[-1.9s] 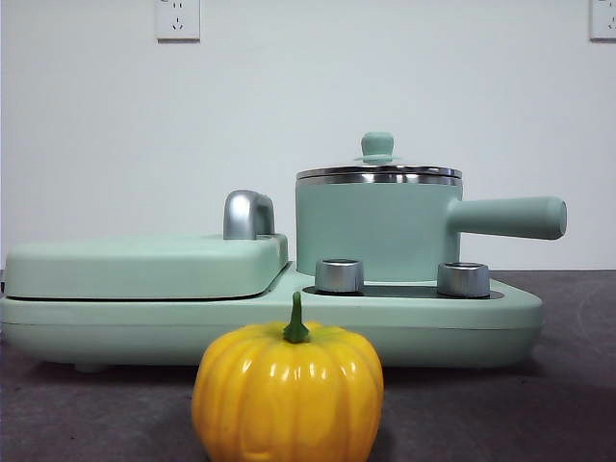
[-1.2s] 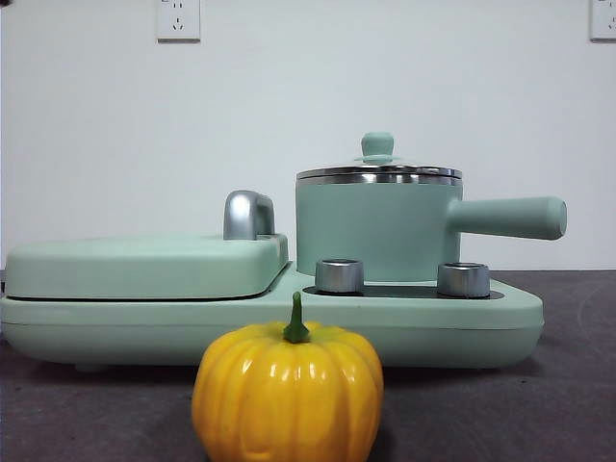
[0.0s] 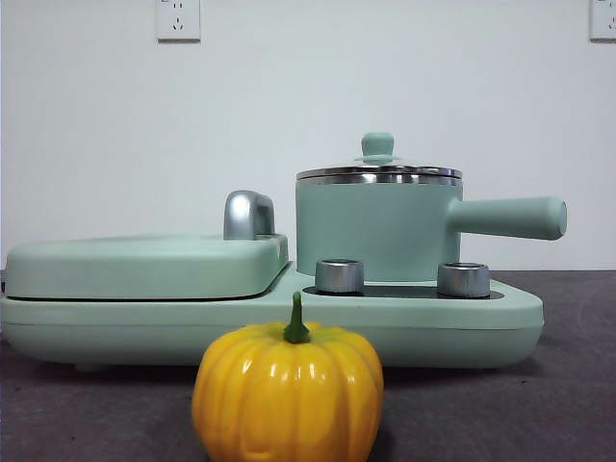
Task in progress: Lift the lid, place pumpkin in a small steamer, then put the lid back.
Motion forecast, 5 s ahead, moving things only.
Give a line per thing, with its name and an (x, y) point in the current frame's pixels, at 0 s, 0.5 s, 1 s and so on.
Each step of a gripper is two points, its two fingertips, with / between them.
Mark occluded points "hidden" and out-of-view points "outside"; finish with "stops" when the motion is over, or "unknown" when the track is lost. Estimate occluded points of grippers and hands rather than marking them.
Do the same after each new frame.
glass lid with green knob: (378, 163) (378, 163) (378, 163) (378, 163) (378, 163) (378, 163) (378, 163) (378, 163) (378, 163) (378, 152) (313, 86)
left gripper: outside outside outside outside outside (320, 85)/(384, 40) (340, 158)/(406, 132) (343, 153)/(402, 135) (363, 155)/(398, 149) (365, 140)/(396, 137) (300, 67)/(330, 63)

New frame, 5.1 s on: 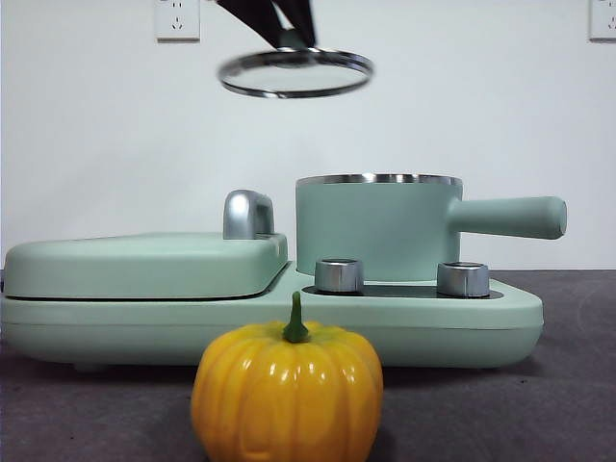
glass lid with green knob: (295, 69) (231, 40) (205, 29) (202, 30) (200, 30) (200, 30) (196, 31) (185, 34) (182, 35) (181, 37) (180, 45)
small yellow pumpkin: (288, 393) (288, 393) (288, 393) (288, 393) (288, 393) (293, 394) (322, 268) (355, 119) (397, 142) (389, 202) hidden
left gripper: (283, 49)/(313, 45) (218, 22)/(248, 18) outside (189, 13)/(218, 10) (188, 13)/(217, 10) (188, 13)/(217, 10) (183, 14)/(213, 11) (173, 18)/(204, 14) (171, 19)/(201, 15) (169, 20)/(200, 17) (168, 28)/(200, 25)
right gripper: outside (228, 201)/(372, 256) (207, 300)/(359, 320) (201, 398)/(357, 383) (190, 411)/(349, 387) (205, 437)/(354, 398) (244, 294)/(379, 282) (297, 130)/(401, 142) (352, 149)/(436, 156) (354, 207)/(426, 212) (341, 235)/(420, 242)

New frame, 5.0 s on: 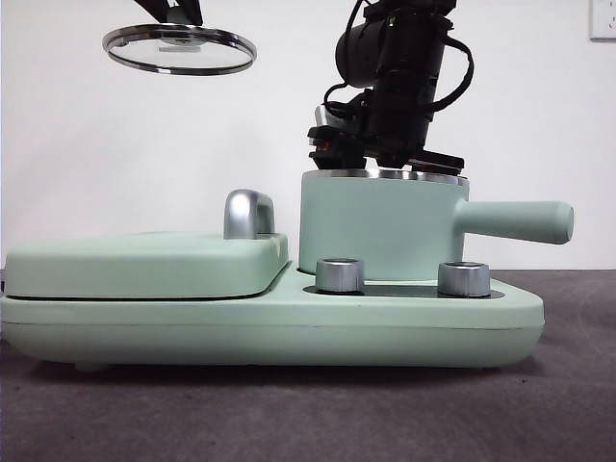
glass lid with green knob: (180, 45) (179, 45) (179, 45) (224, 47) (325, 88) (383, 154) (385, 161) (382, 161) stops
left gripper: (168, 28)/(200, 25) (167, 28)/(199, 25) (167, 27)/(199, 24) (208, 27)/(239, 23) (306, 69)/(338, 60) (368, 143)/(400, 138) (371, 152)/(402, 147) (369, 153)/(400, 148) (355, 137)/(390, 129) (302, 68)/(357, 38) outside
right gripper: (341, 236)/(420, 243) (338, 215)/(421, 226) (339, 83)/(417, 106) outside outside outside outside outside outside outside outside

